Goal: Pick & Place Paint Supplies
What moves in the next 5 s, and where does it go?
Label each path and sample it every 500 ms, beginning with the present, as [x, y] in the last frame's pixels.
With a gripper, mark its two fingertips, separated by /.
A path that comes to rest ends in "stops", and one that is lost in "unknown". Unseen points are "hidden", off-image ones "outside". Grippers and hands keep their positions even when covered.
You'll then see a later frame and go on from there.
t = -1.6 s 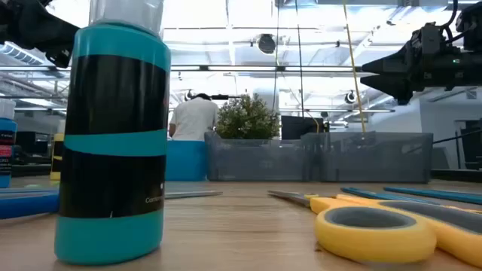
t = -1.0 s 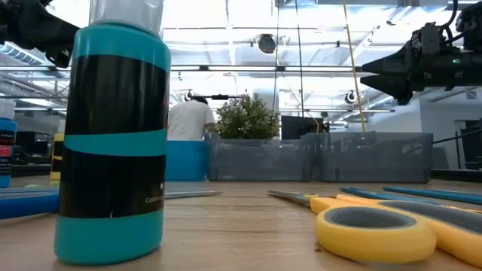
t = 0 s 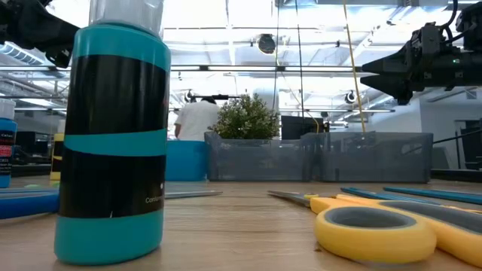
robot's right gripper: [365, 79]/[364, 89] [365, 79]/[364, 89] [365, 79]/[364, 89] [365, 79]/[364, 89] [365, 79]/[364, 89] [365, 79]/[364, 89] [365, 79]/[364, 89] [365, 65]/[363, 80] [384, 3]/[371, 28] outside outside

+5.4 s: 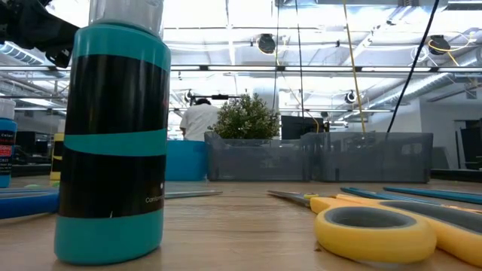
green paint bottle: hidden hidden hidden hidden hidden hidden hidden hidden [421, 56] [349, 58] [287, 24]
robot's right gripper: outside outside outside outside outside outside outside outside [458, 19]/[457, 30] [353, 39]/[355, 48] [312, 11]/[309, 19]

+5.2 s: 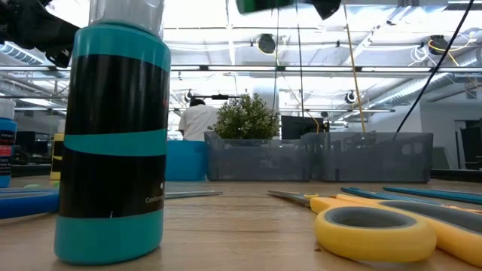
green paint bottle: [270, 1] [263, 2] [257, 1] [236, 26] [221, 49] [225, 45] [236, 31] [247, 17] hidden [252, 3] [255, 17]
robot's left gripper: [90, 36]/[87, 33] outside outside [140, 10]/outside [201, 12]/outside [216, 79]/[216, 70] [219, 78]/[219, 74] [241, 57]/[242, 53] [253, 14]/[251, 3] [254, 21]/[252, 11] [254, 25]/[252, 14]
robot's right gripper: outside outside/[289, 5] outside [263, 21]/[261, 28] [248, 40]/[248, 45] [255, 38]/[253, 43] [258, 32]/[257, 38] [301, 43]/[298, 50] outside/[265, 11] outside/[230, 21] [229, 3]/[230, 11]

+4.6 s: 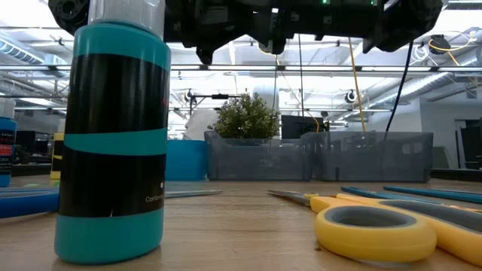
green paint bottle: [252, 3] [256, 20] [260, 37] [261, 51] [256, 54] [249, 51] [207, 40] [185, 91] [192, 137] [195, 150] [197, 152]
robot's left gripper: [254, 23]/[252, 13] [253, 39]/[252, 21] [217, 39]/[213, 5] [253, 27]/[253, 1] [259, 39]/[258, 19] [257, 36]/[258, 28] [205, 21]/[206, 15] [177, 78]/[181, 74] [194, 121]/[198, 119] [199, 131]/[204, 129] [201, 127]/[212, 123]
robot's right gripper: [226, 2]/[230, 21] [230, 6]/[231, 14] [262, 44]/[262, 50] [252, 59]/[253, 64] [252, 64]/[253, 69] [252, 63]/[253, 69] [267, 44]/[267, 58] [269, 34]/[270, 50] stops

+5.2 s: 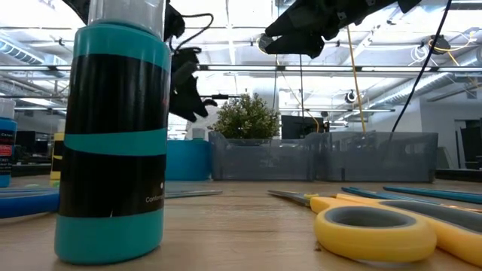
robot's left gripper: [198, 116]/[208, 111] [166, 76]/[174, 65] [131, 47]/[131, 27] [119, 33]/[115, 8] [120, 32]/[116, 9] [121, 33]/[116, 9] [118, 51]/[112, 22] [56, 99]/[49, 92] [56, 115]/[52, 112] [59, 127]/[56, 126] [66, 128]/[66, 127]
robot's right gripper: [269, 34]/[270, 50] [269, 35]/[270, 51] [306, 14]/[301, 32] [360, 13]/[350, 32] [370, 46]/[366, 58] [385, 57]/[371, 71] [388, 86]/[373, 93] stops

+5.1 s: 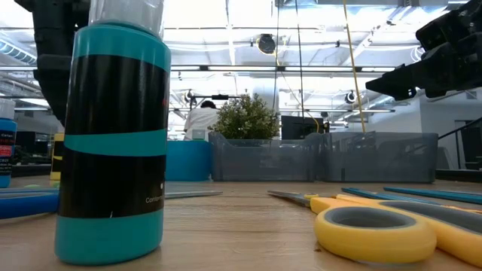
robot's left gripper: [65, 128]/[66, 127] [65, 127]/[65, 127] [64, 128]/[64, 128] [75, 110]/[76, 108] [93, 74]/[94, 72] [100, 60]/[99, 56] [111, 52]/[109, 46] [115, 56]/[113, 51] [118, 62]/[118, 59] [123, 74]/[124, 72] [130, 81]/[131, 79]

